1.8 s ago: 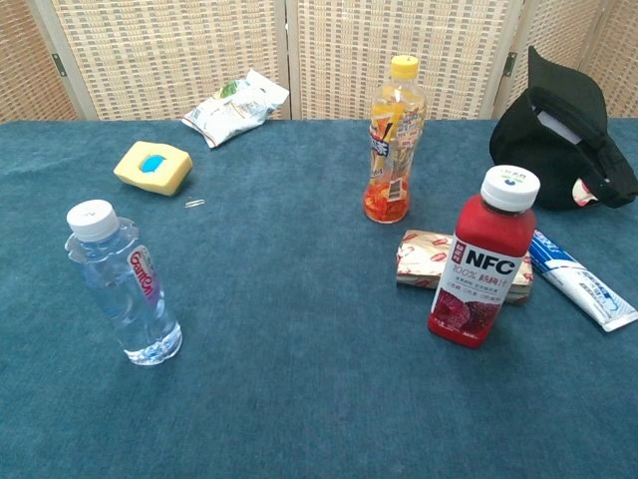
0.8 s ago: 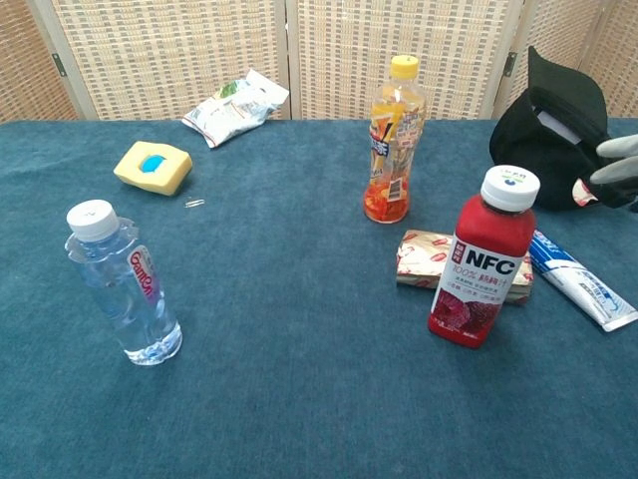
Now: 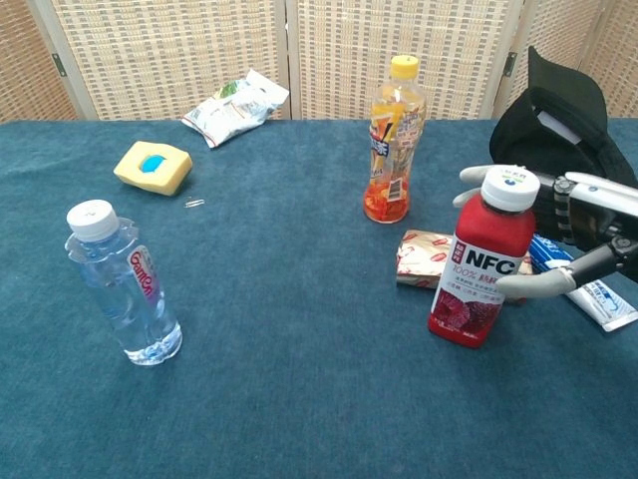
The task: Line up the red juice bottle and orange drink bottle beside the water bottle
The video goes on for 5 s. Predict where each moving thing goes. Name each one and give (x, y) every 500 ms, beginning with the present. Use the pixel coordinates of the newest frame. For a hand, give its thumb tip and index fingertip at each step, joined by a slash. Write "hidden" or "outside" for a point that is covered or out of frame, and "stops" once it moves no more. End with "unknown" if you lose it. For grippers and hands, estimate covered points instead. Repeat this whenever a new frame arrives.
red juice bottle: (481, 259) (481, 259) (460, 241) (386, 231) (296, 257) (249, 277) (240, 281) stops
robot hand: (497, 285)/(462, 175) (474, 285)/(441, 194) (443, 242)/(417, 194) (364, 233)/(341, 184) (267, 266)/(249, 215) (225, 296)/(208, 217) (260, 287)/(238, 155) (389, 207)/(372, 73) (486, 149)/(488, 25) (468, 142)/(483, 46) (402, 148)/(423, 72)

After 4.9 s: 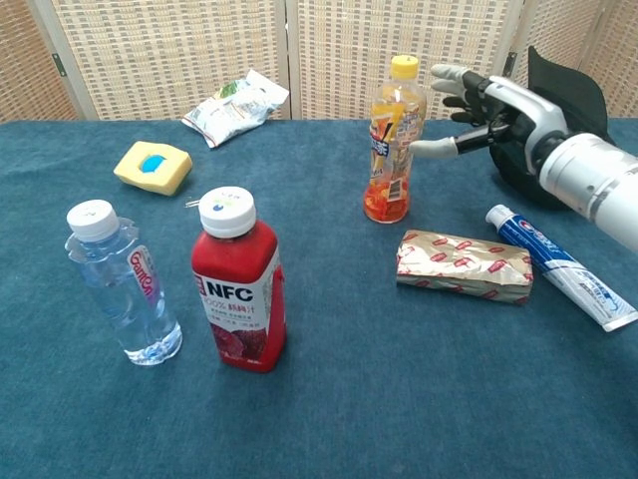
orange drink bottle: (394, 142) (394, 142) (386, 141) (390, 131) (384, 117) (401, 200) (389, 245) (381, 252) (384, 264) stops
robot hand: (410, 148)/(432, 70) (373, 152)/(391, 81) (366, 144)/(371, 103) (372, 130)/(374, 94) (370, 119)/(360, 78) (395, 213)/(354, 157) (383, 264)/(341, 204) (375, 274)/(332, 207) (395, 284)/(348, 176) (456, 243)/(406, 103) outside

